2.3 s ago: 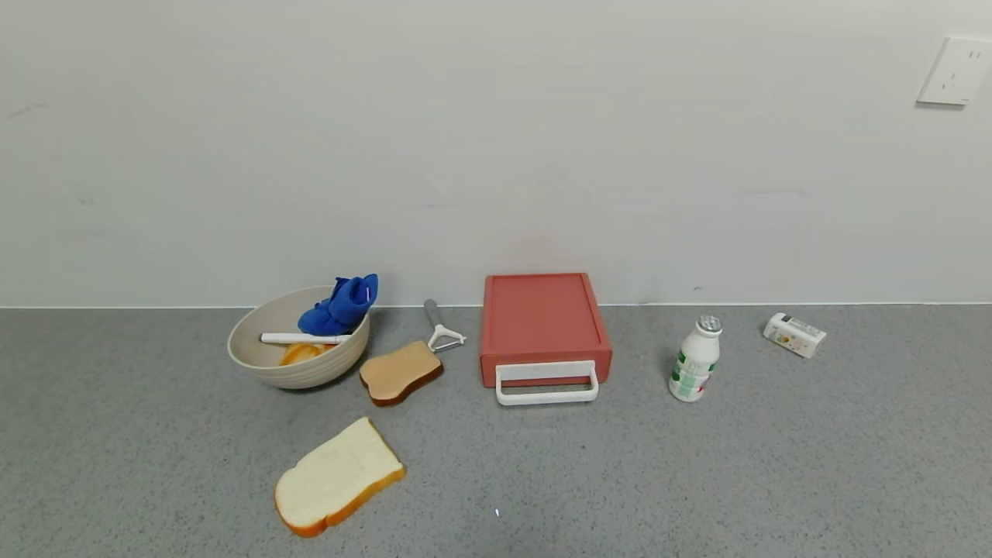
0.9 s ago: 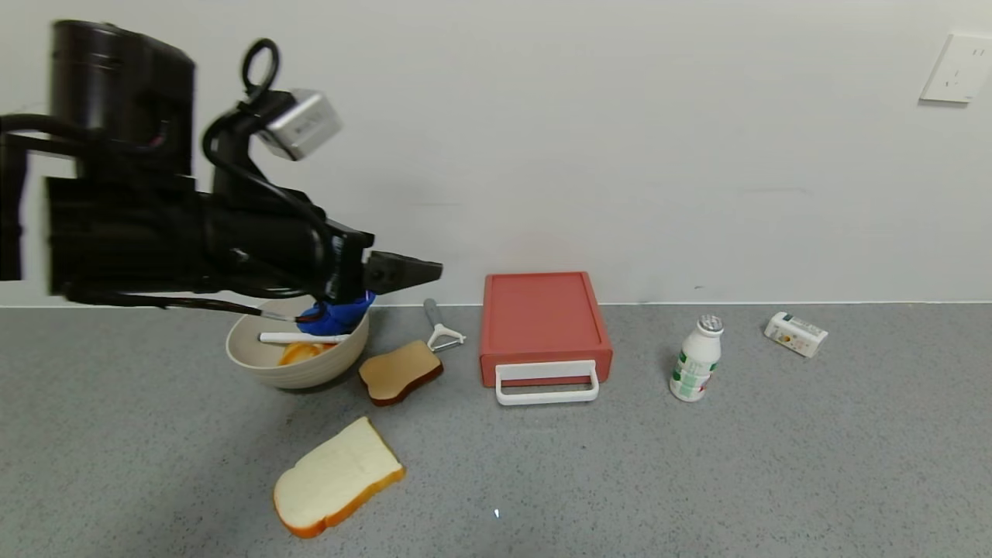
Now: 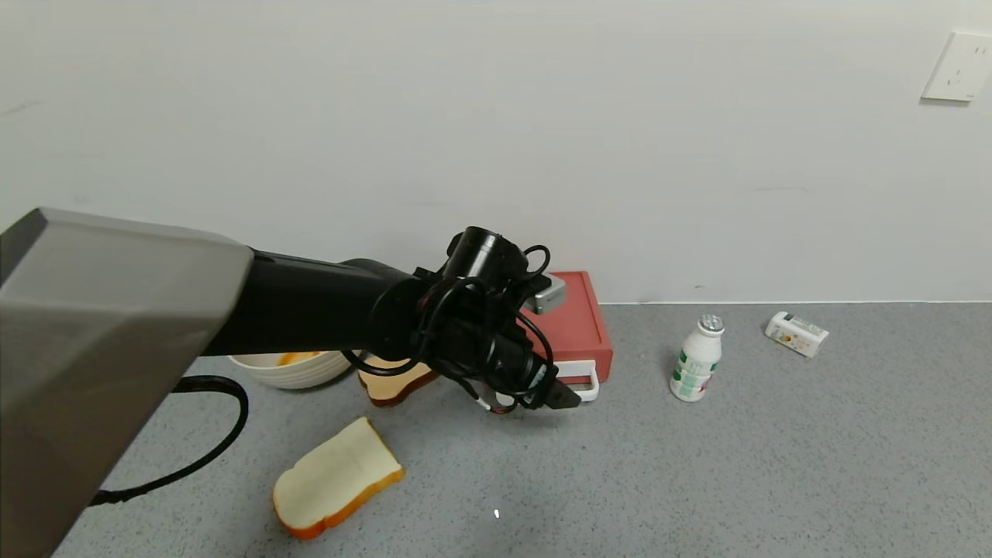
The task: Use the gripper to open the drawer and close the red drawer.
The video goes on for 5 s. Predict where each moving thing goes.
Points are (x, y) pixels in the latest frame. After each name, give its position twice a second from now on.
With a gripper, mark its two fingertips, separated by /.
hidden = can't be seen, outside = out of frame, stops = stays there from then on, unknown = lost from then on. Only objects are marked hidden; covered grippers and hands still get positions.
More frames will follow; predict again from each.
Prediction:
red drawer with white handle: (546, 338) (546, 338) (546, 338) (546, 338) (546, 343) (547, 349) (549, 364) (551, 383) (553, 408) (556, 426) (556, 435)
robot's left gripper: (522, 365)/(576, 404) (535, 378)/(586, 416) (535, 385)/(585, 423) (532, 386)/(581, 425) (532, 396)/(581, 435) (532, 418)/(582, 461) (533, 439)/(587, 485) (534, 466)/(592, 519) (531, 501)/outside (527, 527)/outside (527, 540)/outside

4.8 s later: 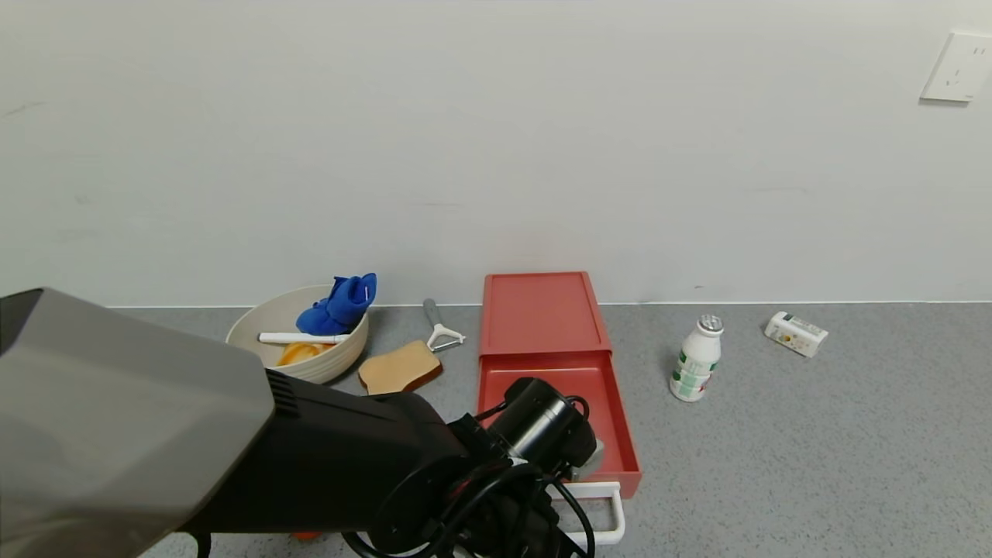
robot's left gripper: (526, 535)/outside (527, 531)/outside (489, 478)/(570, 546) (394, 411)/(479, 450) (369, 390)/(455, 420) (369, 390)/(455, 420) (424, 387)/(514, 422) (461, 463)/(564, 485) (480, 510)/(580, 529) (494, 535)/(593, 556) outside

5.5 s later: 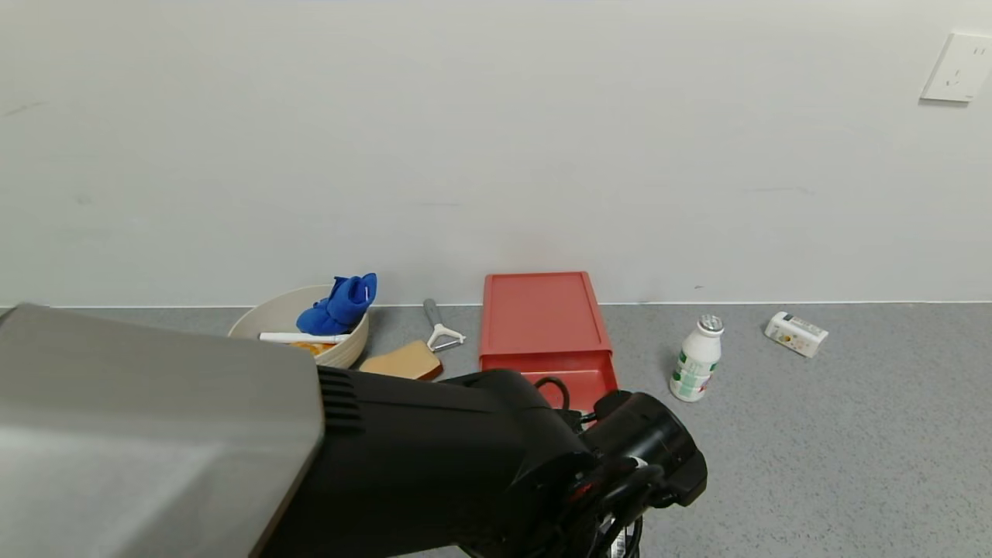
red drawer with white handle: (556, 439) (556, 439) (556, 439) (556, 439) (556, 439) (556, 436) (556, 428) (554, 414) (553, 399) (551, 388) (550, 376)
robot's left gripper: (510, 549)/outside (505, 508)/(594, 509) (483, 519)/(572, 512) (480, 529)/(570, 518) (472, 525)/(558, 512) (473, 523)/(558, 512) (475, 499)/(557, 489) (476, 480)/(555, 474) (475, 459)/(551, 454) (476, 440)/(550, 438) (478, 424)/(549, 424)

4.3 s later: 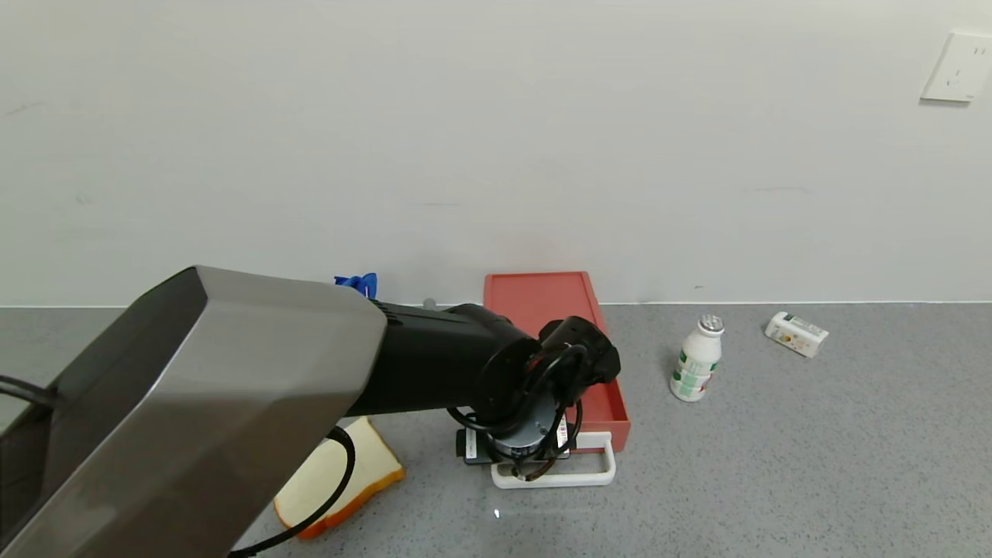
red drawer with white handle: (552, 394) (550, 382) (549, 370) (547, 356) (546, 345) stops
robot's left gripper: (475, 450)/(550, 447) (477, 431)/(550, 430) (476, 413)/(546, 414) (476, 396)/(542, 400) (477, 378)/(541, 383) (477, 368)/(540, 374) (467, 377)/(532, 384) (434, 340)/(512, 349) (372, 291)/(454, 293) (291, 292)/(365, 314) (145, 348)/(220, 411)

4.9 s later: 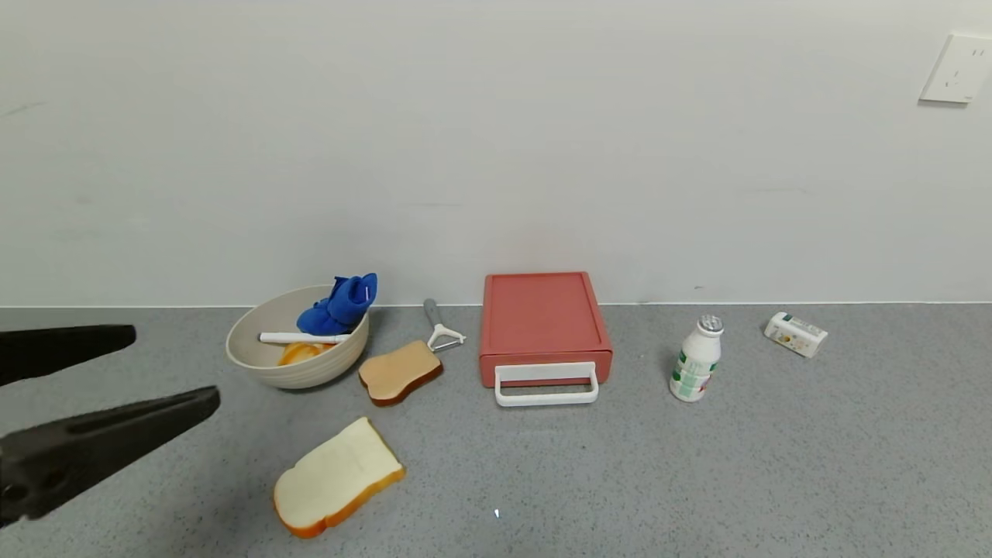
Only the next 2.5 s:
robot's left gripper: (165, 337)/(240, 395) outside/(92, 494) outside outside outside outside

